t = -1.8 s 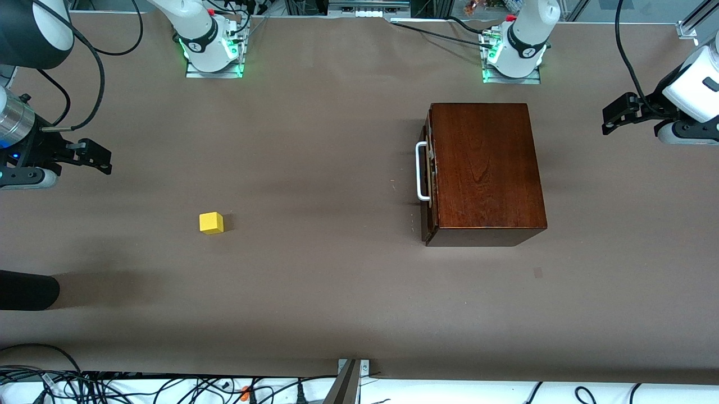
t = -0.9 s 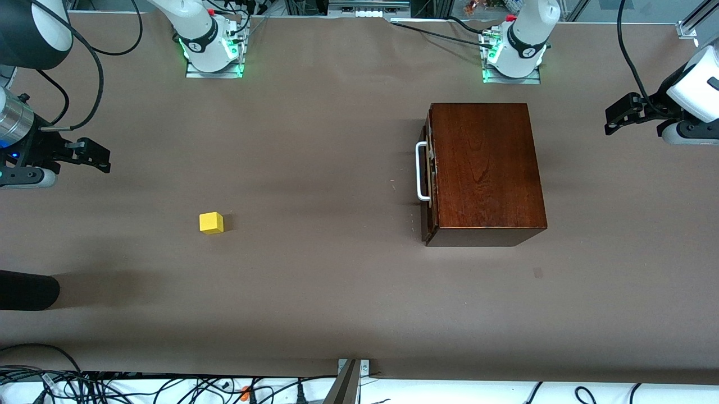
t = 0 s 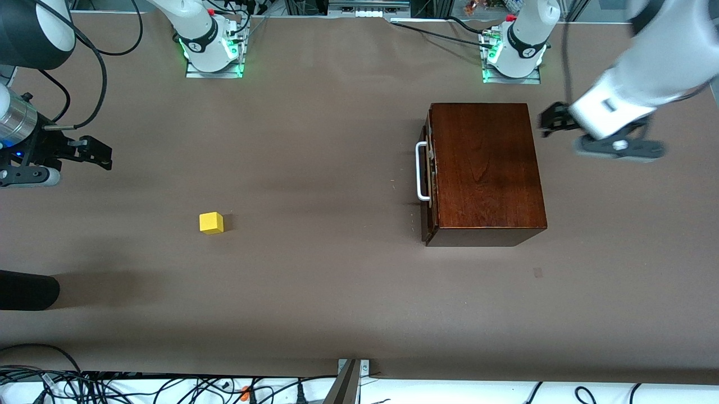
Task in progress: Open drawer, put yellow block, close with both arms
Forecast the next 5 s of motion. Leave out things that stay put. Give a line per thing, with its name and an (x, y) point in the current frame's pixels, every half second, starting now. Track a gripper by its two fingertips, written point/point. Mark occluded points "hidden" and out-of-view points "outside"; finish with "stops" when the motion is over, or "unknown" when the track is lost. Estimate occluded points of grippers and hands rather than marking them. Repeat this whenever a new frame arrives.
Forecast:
wooden drawer with white handle: (454, 173) (454, 173) (454, 173) (454, 173) (454, 173) (454, 173) (442, 173) (430, 173) (424, 173) (419, 173) (413, 173)
robot's left gripper: (543, 133)/(588, 138) (447, 150)/(486, 151) (393, 156)/(427, 153) (395, 166)/(428, 165) (391, 167)/(423, 166) (388, 171)/(419, 169) (376, 170)/(407, 168) (364, 166)/(395, 166) (354, 168)/(385, 167) (345, 166)/(377, 166) (377, 150)/(413, 151)
robot's right gripper: (62, 167)/(108, 166) (62, 166)/(108, 165) (60, 166)/(106, 165) (60, 153)/(107, 152) (69, 154)/(117, 152) (70, 155)/(118, 153) (71, 157)/(119, 155) (90, 171)/(135, 166) (109, 170)/(149, 161) (119, 181)/(158, 173) (153, 203)/(186, 197)

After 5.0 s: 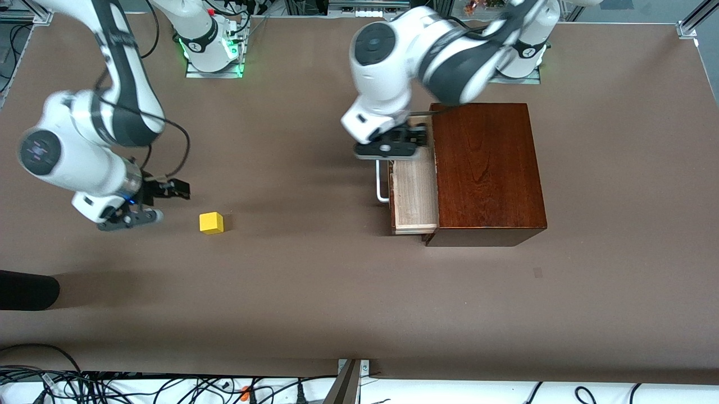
yellow block: (211, 223) (211, 223) (213, 224) (222, 225) (246, 220) (324, 188) (402, 156) (415, 149) (411, 150) (407, 157) (411, 159)
robot's left gripper: (376, 150)/(412, 151) (457, 160)/(500, 161) (520, 143)/(566, 153) (551, 111)/(598, 122) (603, 123)/(653, 126) (609, 125)/(656, 126) (608, 125)/(656, 127) (608, 125)/(656, 127) (607, 125)/(655, 127) (601, 129)/(649, 131) (601, 130)/(648, 132)
robot's right gripper: (153, 202)/(186, 197) (185, 223)/(215, 218) (194, 224)/(222, 219) (203, 221)/(219, 218) (234, 224)/(251, 216) (331, 191)/(345, 175) (403, 160)/(410, 143) (411, 156)/(415, 139) (404, 159)/(407, 142) (401, 164)/(403, 148) (405, 168)/(407, 152)

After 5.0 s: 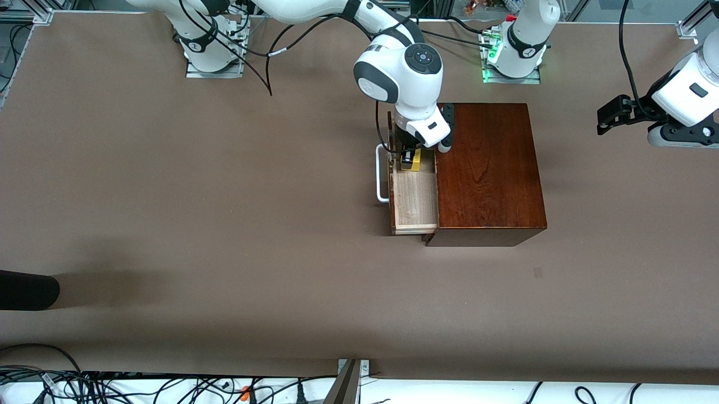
yellow block: (411, 159) (411, 159) (411, 159) (411, 159) (411, 159) (411, 159) (411, 159) (413, 159) (436, 159) hidden hidden
wooden drawer with white handle: (413, 173) (413, 173) (413, 173) (413, 173) (413, 173) (413, 173) (413, 173) (415, 173) (441, 173) (446, 173) (451, 173)
robot's left gripper: (601, 130)/(648, 132) (600, 131)/(647, 133) (600, 131)/(647, 133) (575, 127)/(621, 132) (459, 112)/(494, 133) (369, 120)/(384, 153) (362, 153)/(358, 183) (373, 158)/(368, 187) (399, 158)/(396, 188) (411, 157)/(409, 189) (415, 157)/(414, 189)
robot's right gripper: (405, 168)/(407, 152) (402, 170)/(406, 142) (339, 179)/(357, 147) (160, 202)/(205, 174) (117, 136)/(163, 126) (96, 132)/(141, 127) (93, 133)/(138, 128) (99, 138)/(144, 132) (100, 139)/(145, 133) (104, 145)/(148, 140) (116, 165)/(158, 160)

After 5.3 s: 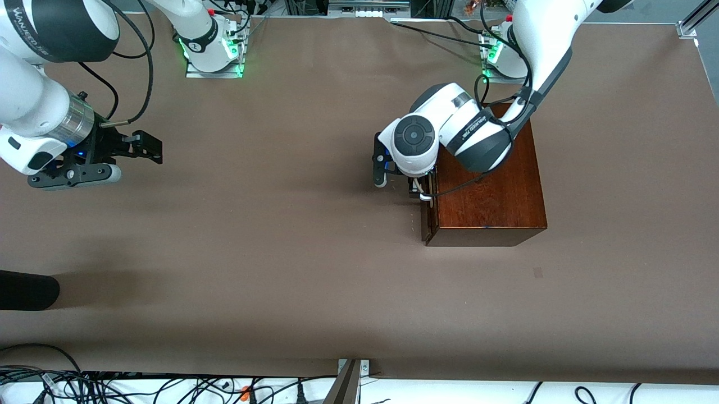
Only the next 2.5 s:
robot's left gripper: (416, 156)/(415, 188) (439, 145)/(460, 176) (546, 153)/(591, 174) (595, 133)/(643, 140) (588, 132)/(634, 137) (589, 140)/(635, 146)

